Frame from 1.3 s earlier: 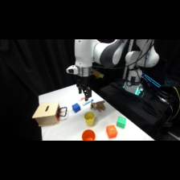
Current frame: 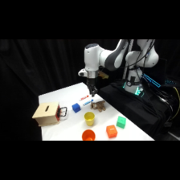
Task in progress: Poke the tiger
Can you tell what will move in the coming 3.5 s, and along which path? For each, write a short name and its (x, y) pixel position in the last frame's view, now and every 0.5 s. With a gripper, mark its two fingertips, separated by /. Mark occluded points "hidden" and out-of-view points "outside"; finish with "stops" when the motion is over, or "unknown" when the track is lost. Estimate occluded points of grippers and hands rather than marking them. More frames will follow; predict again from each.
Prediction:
gripper: (91, 94)/(93, 96) (96, 98)/(96, 99) (98, 103)/(99, 104) (98, 106)/(98, 106) (98, 104)/(98, 104) (96, 99)/(96, 100) (91, 91)/(94, 94) (88, 86)/(94, 92)

